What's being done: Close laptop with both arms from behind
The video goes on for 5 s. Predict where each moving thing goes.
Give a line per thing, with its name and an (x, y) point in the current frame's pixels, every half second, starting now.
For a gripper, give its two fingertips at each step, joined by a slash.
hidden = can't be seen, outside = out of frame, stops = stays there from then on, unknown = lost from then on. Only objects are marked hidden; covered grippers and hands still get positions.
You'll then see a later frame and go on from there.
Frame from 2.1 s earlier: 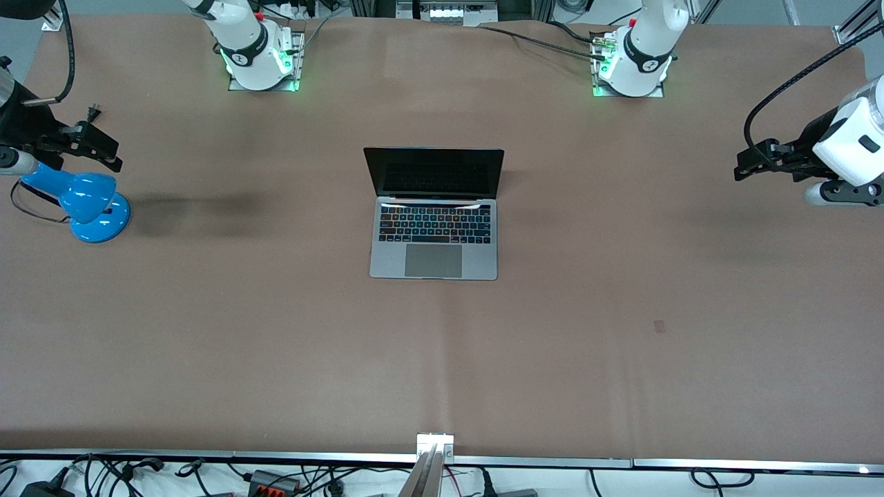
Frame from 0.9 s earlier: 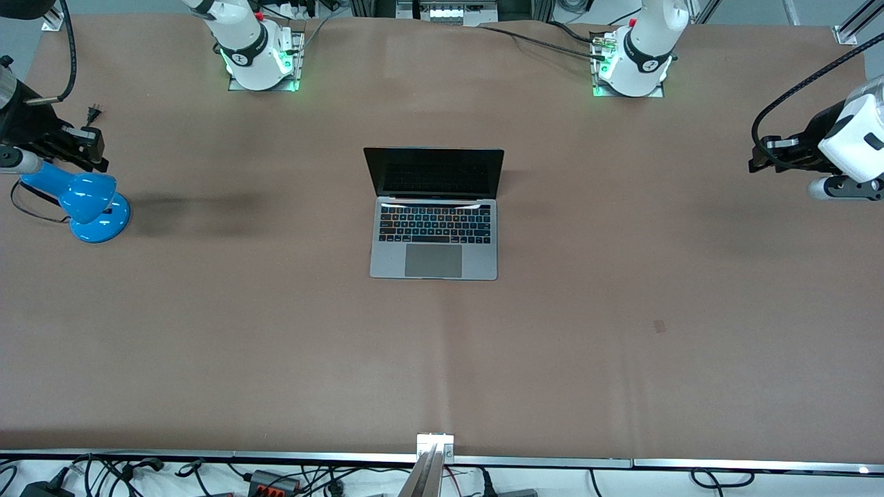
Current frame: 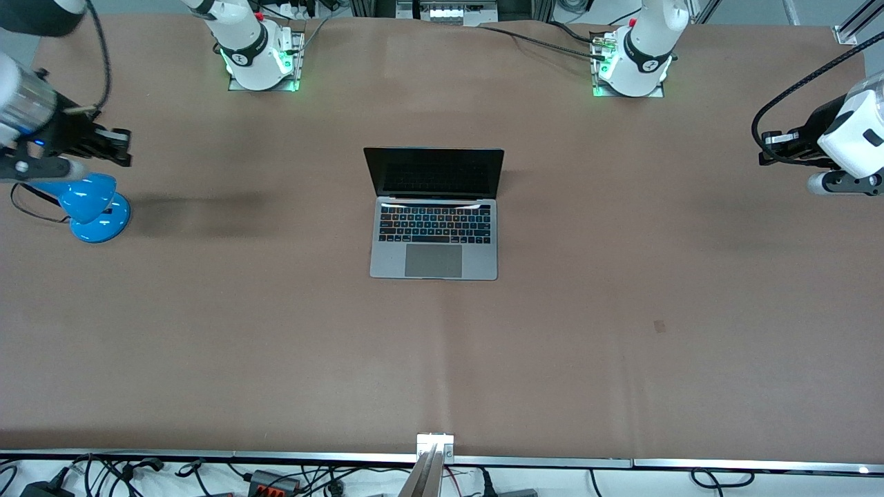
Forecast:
silver laptop: (434, 213) (434, 213) (434, 213) (434, 213) (434, 214) (434, 216) (434, 218) (434, 228) (434, 239) stops
robot's left gripper: (761, 160)/(761, 160) (739, 160)/(739, 160) (640, 168)/(640, 168) (564, 154)/(565, 154) (522, 147)/(522, 148) (502, 146)/(502, 146) (494, 156)/(495, 156) (484, 178)/(484, 178) (487, 199)/(487, 200) (485, 218)/(486, 218) (489, 232)/(489, 232)
robot's right gripper: (126, 162)/(126, 162) (197, 163)/(197, 163) (260, 152)/(260, 152) (332, 144)/(332, 144) (366, 134)/(366, 134) (377, 145)/(377, 145) (378, 156)/(378, 155) (385, 170)/(386, 170) (387, 192)/(388, 192) (389, 209)/(389, 209) (387, 228)/(387, 228)

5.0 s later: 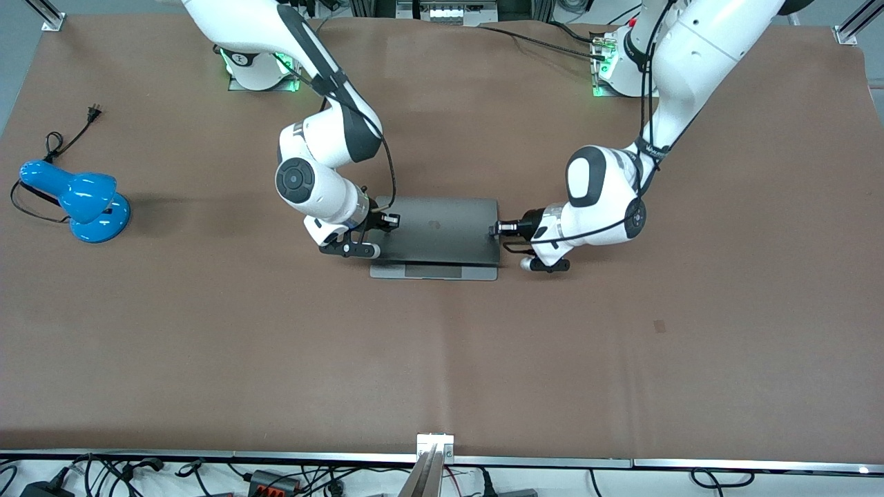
robot's left gripper: (488, 231)/(489, 231) (489, 245)/(489, 245) (489, 247)/(490, 247) (491, 250)/(492, 250) (529, 236)/(530, 236) (625, 203)/(625, 203) (707, 167)/(707, 167) (724, 152)/(729, 152) (724, 155)/(757, 155) (716, 159)/(768, 158) (716, 157)/(768, 155)
robot's right gripper: (387, 228)/(387, 228) (389, 238)/(390, 238) (390, 241)/(391, 241) (390, 242)/(391, 242) (367, 251)/(367, 251) (293, 233)/(297, 233) (208, 239)/(245, 240) (125, 241)/(176, 243) (84, 241)/(137, 243) (51, 229)/(106, 232) (58, 207)/(113, 208)

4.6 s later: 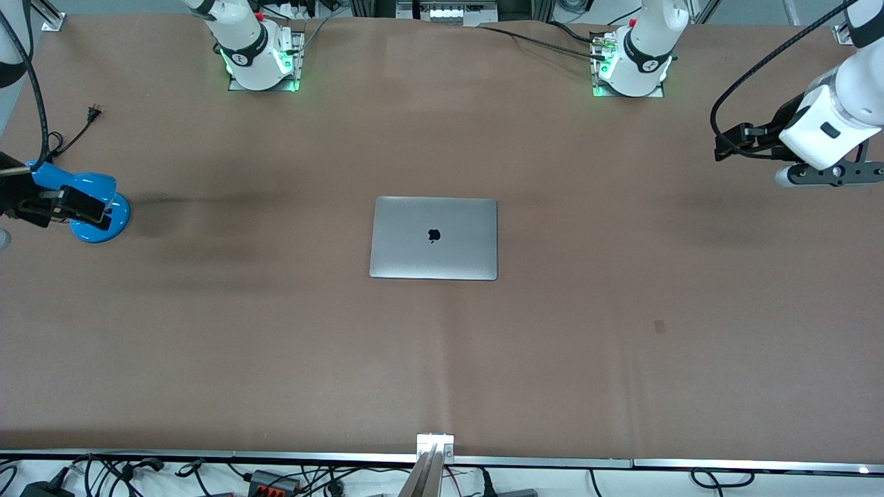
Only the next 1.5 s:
robot's right gripper: (51, 222)/(107, 225) (61, 196)/(116, 197) (65, 170)/(119, 171) (65, 170)/(119, 171)

